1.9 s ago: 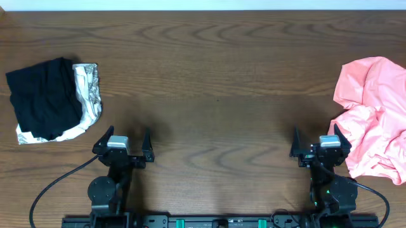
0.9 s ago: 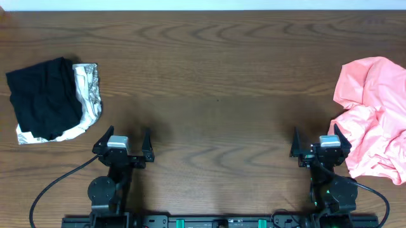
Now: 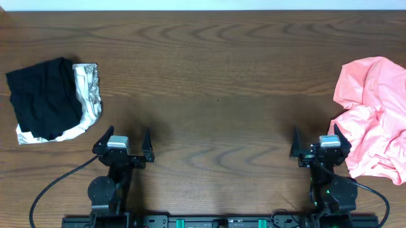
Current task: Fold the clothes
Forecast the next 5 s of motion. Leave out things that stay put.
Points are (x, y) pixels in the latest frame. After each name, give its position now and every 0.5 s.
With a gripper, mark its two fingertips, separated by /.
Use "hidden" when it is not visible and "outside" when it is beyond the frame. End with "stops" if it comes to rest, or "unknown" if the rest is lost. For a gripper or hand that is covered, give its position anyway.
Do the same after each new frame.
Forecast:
pink printed T-shirt: (376, 118) (376, 118) (376, 118) (376, 118) (376, 118) (376, 118) (375, 117) (366, 112) (354, 105) (343, 99) (327, 103)
robot's left gripper: (115, 127)/(148, 129) (116, 128)/(148, 129) (116, 130)/(147, 128) (115, 127)/(147, 120) (117, 127)/(149, 120) stops
robot's right gripper: (295, 128)/(332, 125) (295, 128)/(331, 126) (308, 128)/(345, 132) (303, 110)/(339, 113) (367, 117)/(396, 143) outside (391, 137)/outside (402, 141)/(404, 144) (393, 92)/(393, 92) (340, 69)/(340, 69) (315, 82)/(315, 82)

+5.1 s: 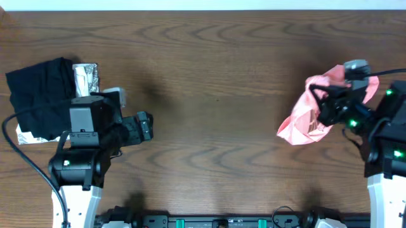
pink printed T-shirt: (325, 103) (292, 114) (284, 117) (276, 119) (272, 113) (270, 101) (270, 99) (270, 99) (270, 99) (268, 115) (265, 133)
robot's left gripper: (124, 121)/(153, 117) (148, 115)/(177, 118) (150, 116)/(178, 119) (161, 117)/(189, 122) (161, 118)/(189, 124) (162, 118)/(190, 123) (162, 118)/(190, 123) (162, 116)/(190, 121) (162, 116)/(190, 121) (162, 116)/(190, 121) (174, 100)/(201, 105)
robot's right gripper: (308, 88)/(308, 88) (242, 114)/(243, 114) (257, 106)/(286, 93) (273, 115)/(299, 109) (269, 119)/(273, 118) (264, 47)/(264, 47) (230, 75)/(256, 60) (245, 108)/(263, 97) (247, 122)/(264, 113) (256, 154)/(271, 150) (248, 166)/(265, 164)

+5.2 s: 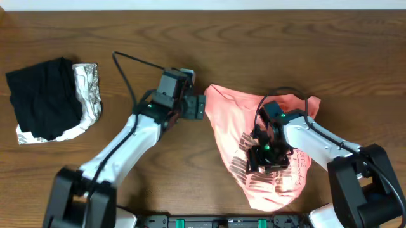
pink printed T-shirt: (263, 141) (263, 144) (263, 144) (263, 144) (252, 131) (241, 132) (236, 132) (235, 130) (244, 106) (261, 92) (267, 128)
robot's left gripper: (180, 97)/(205, 102) (191, 95)/(214, 100) (205, 97)/(226, 105) (214, 96)/(215, 96) (205, 70)/(205, 70) (186, 82)/(187, 82) (176, 81)/(177, 81) (176, 81)/(177, 81) (171, 75)/(172, 75) (144, 82)/(144, 82) (138, 95)/(139, 95)
robot's right gripper: (247, 173)/(264, 173) (245, 176)/(263, 176) (245, 176)/(263, 176) (243, 170)/(255, 170) (244, 104)/(274, 101) (267, 96)/(296, 93) (264, 101)/(289, 98) (266, 102)/(266, 102) (324, 61)/(324, 61) (363, 85)/(363, 85) (378, 104)/(378, 104)

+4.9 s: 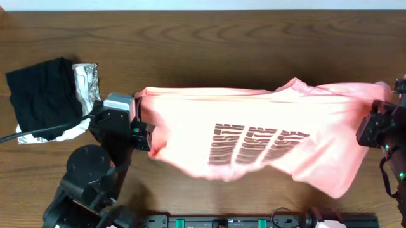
pink printed T-shirt: (266, 129) (267, 121) (268, 113) (273, 119) (270, 117) (270, 117) (270, 117) (270, 117) (270, 117) (261, 113) (255, 111)
robot's left gripper: (138, 95)/(138, 95) (140, 96)/(141, 96) (162, 63)/(165, 63) (132, 60)/(163, 62) (154, 80)/(185, 87) (183, 90)/(209, 99) (189, 92)/(214, 99) (204, 84)/(227, 94) (210, 92)/(232, 100) (184, 78)/(208, 82) (163, 71)/(188, 71)
robot's right gripper: (376, 102)/(376, 102) (386, 105)/(386, 105) (360, 52)/(368, 54) (314, 62)/(348, 66) (338, 86)/(338, 86) (321, 107)/(322, 107) (318, 109)/(319, 109) (317, 110)/(317, 110) (316, 113)/(316, 113) stops

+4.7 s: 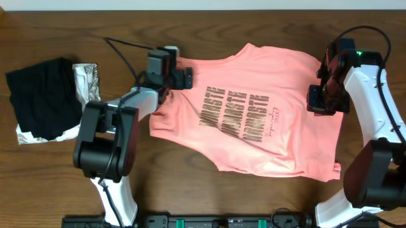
pink printed T-shirt: (255, 111) (255, 111) (255, 111) (255, 111) (258, 110) (263, 108) (269, 106) stops
robot's left gripper: (167, 71)/(192, 72) (167, 74)/(191, 75) (172, 82)/(196, 83) (172, 86)/(195, 87) stops
robot's right gripper: (315, 114)/(315, 114) (313, 112)/(313, 112) (328, 80)/(343, 86) (334, 80)/(344, 84) (331, 79)/(341, 83) (335, 77)/(335, 77) (357, 45)/(357, 45) (349, 41)/(372, 49) (341, 75)/(354, 80) (334, 98)/(337, 99) (332, 100)/(334, 101)

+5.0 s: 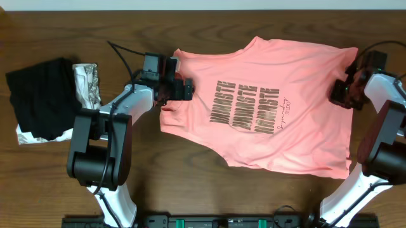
pink printed T-shirt: (270, 106) (276, 99) stops
robot's left gripper: (170, 88)/(194, 89) (170, 82)/(194, 83) (170, 83)/(194, 84) (160, 97)/(187, 96) (156, 128)/(183, 126) (163, 132)/(189, 130) (163, 141)/(188, 139) (163, 140)/(188, 137) (163, 139)/(188, 137) (171, 136)/(194, 133) (173, 132)/(197, 130)
robot's right gripper: (332, 100)/(334, 101) (334, 77)/(339, 79) (327, 72)/(339, 78) (338, 80)/(356, 90) (326, 125)/(348, 138) (345, 140)/(364, 160) (347, 157)/(359, 176) (354, 161)/(356, 164) (355, 161)/(355, 161) (358, 151)/(358, 151) (359, 147)/(359, 147)

